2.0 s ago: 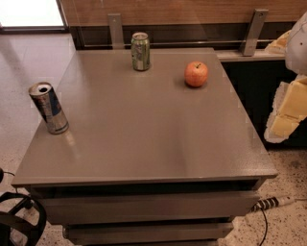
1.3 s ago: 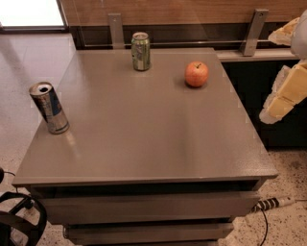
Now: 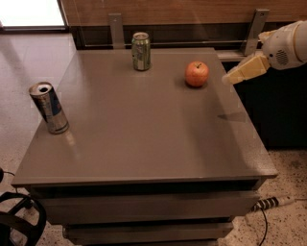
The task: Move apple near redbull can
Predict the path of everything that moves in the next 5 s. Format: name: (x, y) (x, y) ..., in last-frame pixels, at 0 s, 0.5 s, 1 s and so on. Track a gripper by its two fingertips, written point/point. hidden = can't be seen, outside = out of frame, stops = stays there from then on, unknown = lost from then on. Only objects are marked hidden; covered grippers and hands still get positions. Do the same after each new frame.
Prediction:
robot gripper: (224, 80)/(260, 37) (223, 80)/(257, 38) (216, 78)/(247, 40) (207, 75)/(232, 43) (196, 75)/(219, 47) (189, 79)/(212, 52) (183, 82)/(202, 57) (182, 83)/(195, 63) (182, 80)/(188, 66) stops

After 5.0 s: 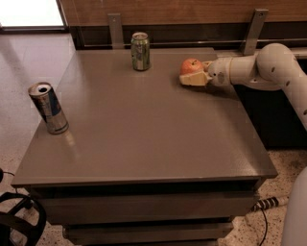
red apple: (192, 71) (193, 68) (194, 65) (187, 69) (174, 77) (161, 78) (156, 79) (144, 85) (130, 93) (115, 103) (103, 112)
robot gripper: (181, 79)/(185, 66) (182, 77)/(186, 62) (182, 74)/(187, 59) (174, 80)/(180, 63) (161, 89)/(167, 72) (147, 91)/(154, 72) (142, 93)/(149, 73) (131, 99)/(137, 79) (118, 107)/(123, 87) (103, 117)/(108, 96) (91, 127)/(95, 107)

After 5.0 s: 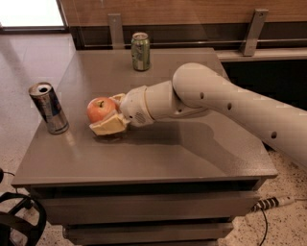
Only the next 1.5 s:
red apple: (103, 112) (97, 116) (94, 118) (91, 119)
robot gripper: (91, 127)/(95, 107) (86, 132)/(90, 111) (83, 134)/(87, 113) (81, 135)/(85, 114)

